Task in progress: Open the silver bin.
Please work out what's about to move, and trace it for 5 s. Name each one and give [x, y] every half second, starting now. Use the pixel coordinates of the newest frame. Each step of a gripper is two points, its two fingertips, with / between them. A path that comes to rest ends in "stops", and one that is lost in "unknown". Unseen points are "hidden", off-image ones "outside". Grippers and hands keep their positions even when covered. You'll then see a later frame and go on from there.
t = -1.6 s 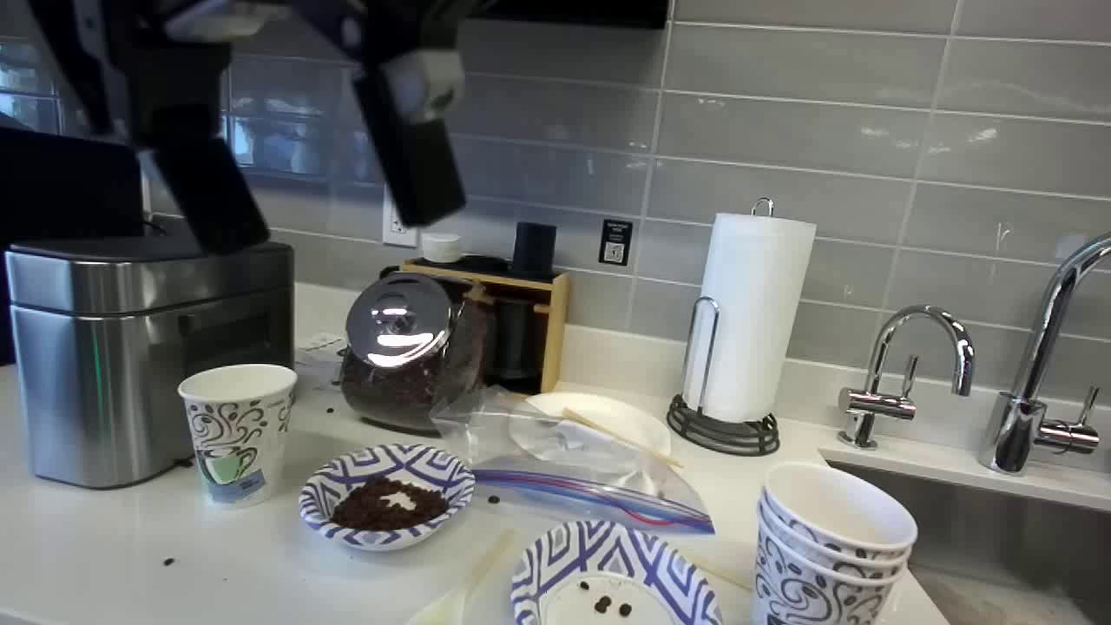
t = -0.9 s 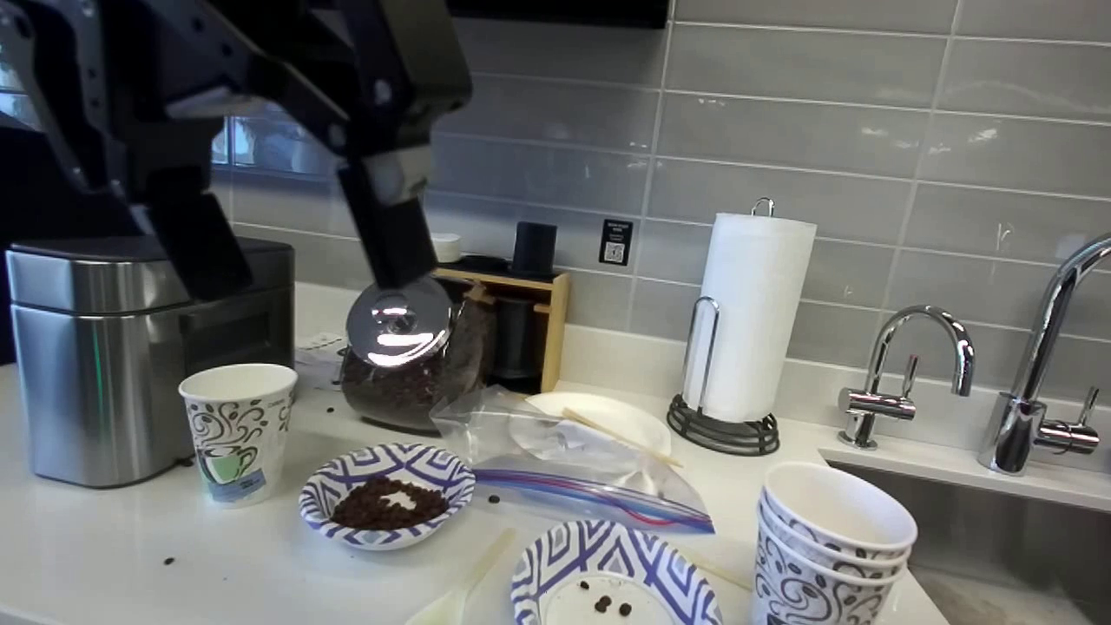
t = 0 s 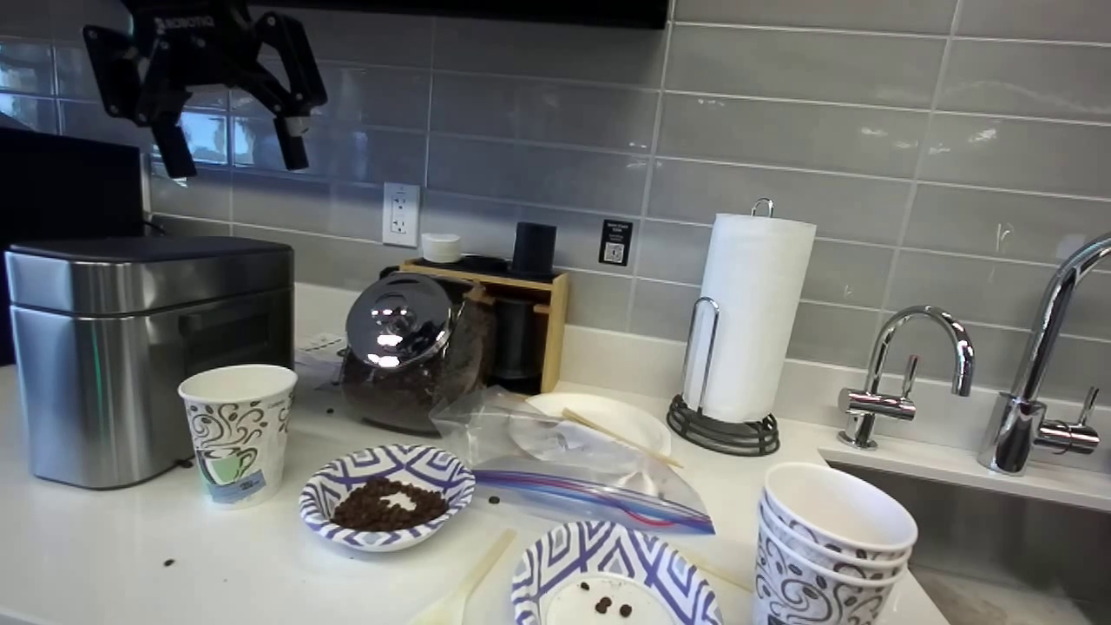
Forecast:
black robot gripper: [182, 175]/[297, 168] [146, 164]/[252, 156] [111, 152]/[207, 144] [89, 150]/[180, 143] [97, 168]/[190, 167] [90, 179]/[182, 173] [79, 184]/[167, 171] [86, 195]/[168, 181] [103, 211]/[178, 197] [112, 225]/[181, 211] [118, 236]/[181, 222]

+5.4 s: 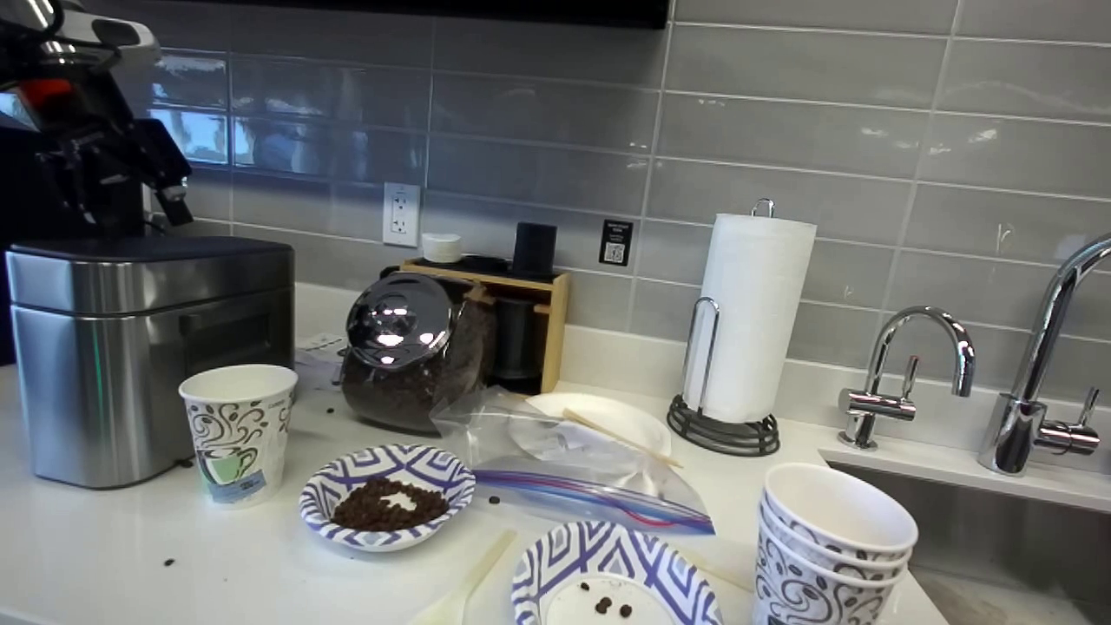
dark lid of the silver bin: [151, 248] [151, 248] [153, 243] [156, 237] [160, 231] [173, 218] [186, 205] [200, 199] [214, 201] [220, 204] [222, 205]
black robot gripper: [118, 238]/[181, 222] [120, 239]/[184, 224] [119, 229]/[184, 211] [119, 217]/[184, 198] [120, 203]/[186, 182] [139, 179]/[203, 154] [157, 154]/[221, 126] [165, 141]/[225, 109] [166, 143]/[221, 100] [159, 133]/[210, 97] [146, 113]/[194, 97]

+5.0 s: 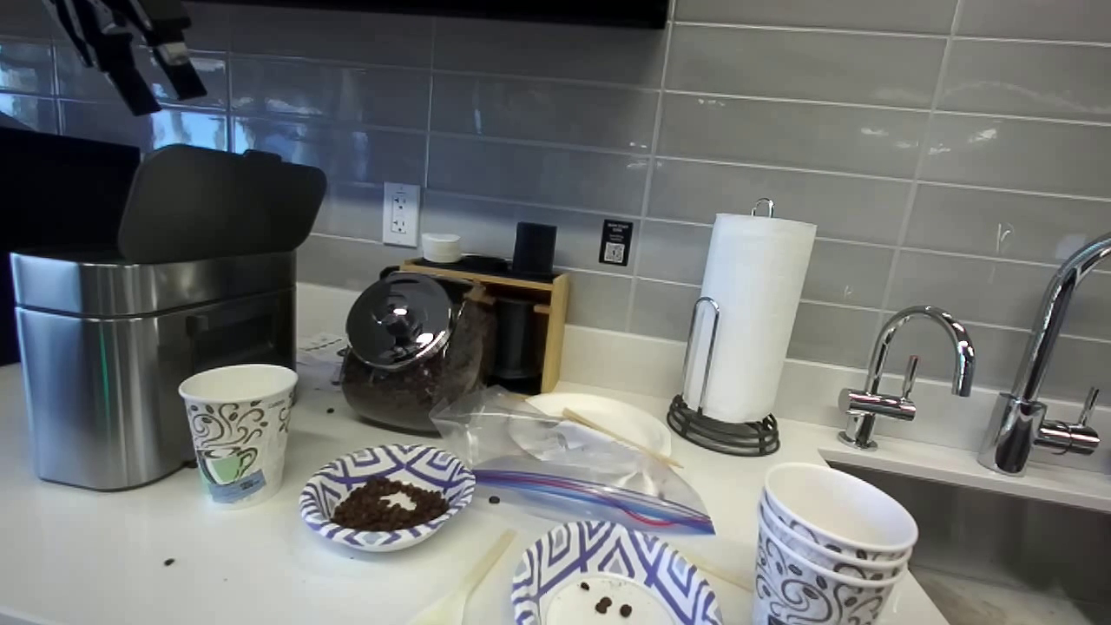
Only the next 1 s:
black robot gripper: [146, 113]/[194, 97] [78, 63]/[119, 54] outside

